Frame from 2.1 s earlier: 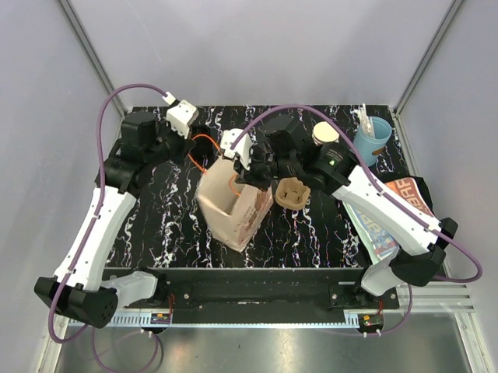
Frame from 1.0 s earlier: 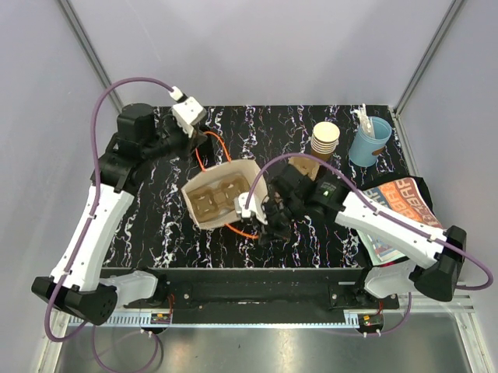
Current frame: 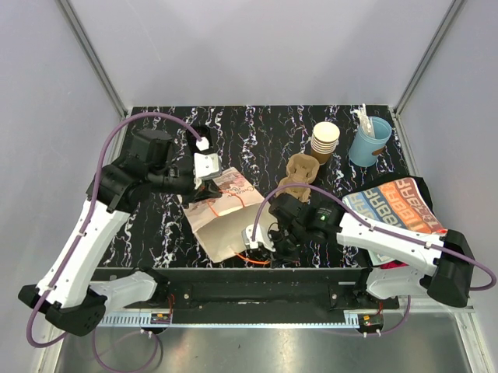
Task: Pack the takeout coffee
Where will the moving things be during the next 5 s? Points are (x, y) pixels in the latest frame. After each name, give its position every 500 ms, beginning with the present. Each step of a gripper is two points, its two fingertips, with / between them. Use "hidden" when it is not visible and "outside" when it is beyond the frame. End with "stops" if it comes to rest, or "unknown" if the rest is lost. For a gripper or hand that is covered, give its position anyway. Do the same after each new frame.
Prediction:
paper bag with orange handles: (226, 214) (220, 196) (203, 180) (197, 180) (175, 175) (162, 175) (148, 171) (142, 170) stops
single pulp cup carrier: hidden (216, 199) (206, 193) hidden (183, 189) hidden hidden hidden hidden hidden hidden
robot's left gripper: (222, 194)/(222, 194) (221, 157)/(221, 157) (197, 126)/(197, 126) (177, 124)/(177, 124) (144, 131)/(144, 131) (117, 130)/(117, 130) (100, 126)/(100, 126) (88, 125)/(107, 127) (100, 114)/(137, 123) (208, 124)/(231, 150) (223, 137)/(244, 161)
robot's right gripper: (271, 266)/(271, 266) (248, 213)/(248, 213) (233, 191)/(238, 172) (231, 164)/(246, 133) (251, 154)/(269, 127) (265, 142)/(286, 118) (298, 125)/(322, 109) (315, 126)/(334, 116) (310, 131)/(326, 122) (327, 147)/(353, 133) (324, 203)/(341, 186)

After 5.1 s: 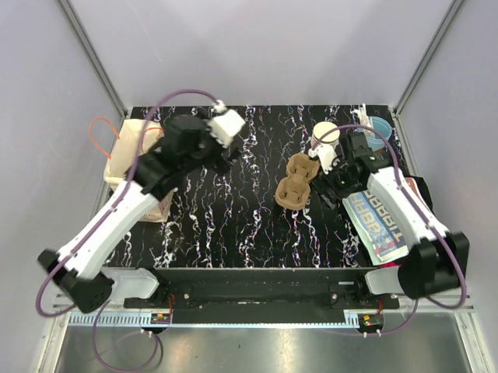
stack of pulp cup carriers: (296, 182) (293, 180) (283, 168) (278, 155) (285, 131) (288, 125) stops
robot's left gripper: (210, 132)/(233, 155) (155, 133)/(186, 150) (150, 141)/(181, 156) (144, 141)/(176, 154) (143, 143)/(175, 155) (144, 143)/(176, 155) stops
robot's right gripper: (323, 205)/(339, 188) (304, 207)/(314, 194) (282, 186)/(285, 182) (272, 170)/(272, 170) (264, 168)/(272, 150) (269, 156)/(282, 138) (314, 121)/(331, 112) (315, 129)/(324, 125) (314, 130)/(320, 127) (314, 134)/(318, 132) (316, 134)/(317, 134)

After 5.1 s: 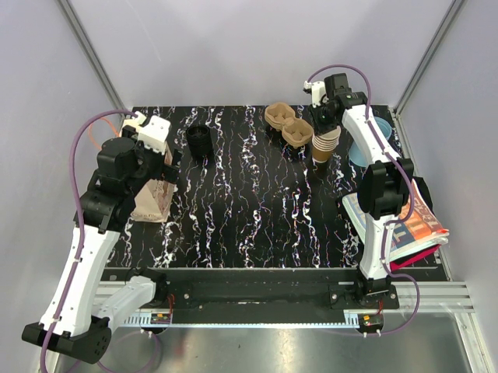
brown paper cup: (327, 135) (330, 132) (331, 128) hidden (281, 171) (273, 182) (270, 186) stops
robot's left gripper: (147, 145)/(178, 158) (147, 145)/(178, 158) (147, 145)/(178, 158) (147, 145)/(178, 158) (147, 145)/(178, 158) (146, 146)/(178, 158) (147, 146)/(178, 159) (146, 147)/(178, 160) (146, 147)/(178, 160) (164, 140)/(190, 156) (192, 126)/(214, 145)
robot's right gripper: (317, 134)/(317, 134) (320, 133)/(320, 133) (322, 124)/(322, 124) (300, 120)/(300, 120) (273, 180)/(273, 180) (265, 186)/(265, 186) (264, 190)/(264, 190) (263, 192)/(263, 192) (262, 202)/(268, 190) (265, 182)/(277, 155) (284, 165)/(302, 141)

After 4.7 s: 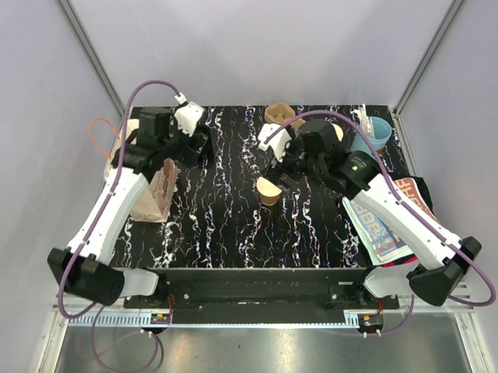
robot's left gripper: (171, 136)/(196, 152) (197, 123)/(217, 141) (197, 119)/(214, 133) (200, 130)/(212, 139) (200, 133)/(210, 140) (202, 136)/(209, 141) (202, 136)/(207, 140) stops
robot's right gripper: (270, 177)/(282, 150) (287, 163)/(306, 139) stops

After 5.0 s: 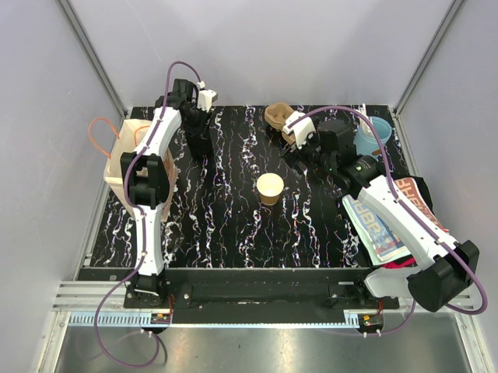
black cup lid: (198, 133) (198, 133) (198, 133) (198, 133) (198, 133) (198, 132) (196, 131) (195, 129) (194, 123) (203, 125) (226, 146)
robot's left gripper: (199, 134)/(206, 137) (199, 134)/(206, 137) (199, 133)/(206, 137) (198, 133)/(206, 137) (198, 133)/(206, 137) (200, 136)/(204, 138) (201, 133)/(203, 134) (201, 133)/(202, 134) (202, 131)/(202, 132) (207, 118)/(208, 119) (231, 156)/(232, 157)
robot's right gripper: (290, 161)/(309, 141) (290, 161)/(309, 141) (289, 161)/(309, 141) (289, 161)/(308, 141) (289, 161)/(308, 141) (289, 161)/(308, 141) (289, 161)/(308, 141) (289, 161)/(308, 141) (289, 161)/(308, 141) (287, 163)/(306, 141) (279, 168)/(288, 137)

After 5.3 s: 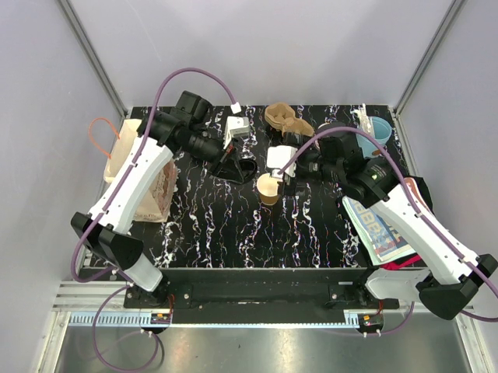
black cup lid: (245, 169) (260, 172) (263, 176) (261, 178) (258, 178) (267, 186) (273, 182) (271, 183) hidden hidden hidden
robot's left gripper: (243, 179)/(243, 180) (255, 181)/(255, 182) (258, 188)/(258, 189) (258, 186)/(258, 187) (258, 168)/(254, 192) (263, 179)/(260, 211) (261, 175)/(261, 209) (265, 163)/(265, 200) (280, 172)/(278, 202) (276, 167)/(274, 199) (279, 179)/(275, 199)
robot's right gripper: (278, 180)/(282, 147) (275, 198)/(272, 166) (268, 193)/(265, 166) (264, 191)/(263, 187) (264, 192)/(264, 189) (268, 202)/(267, 199) (273, 195)/(272, 192) (271, 190)/(271, 188) (272, 191)/(271, 190) stops

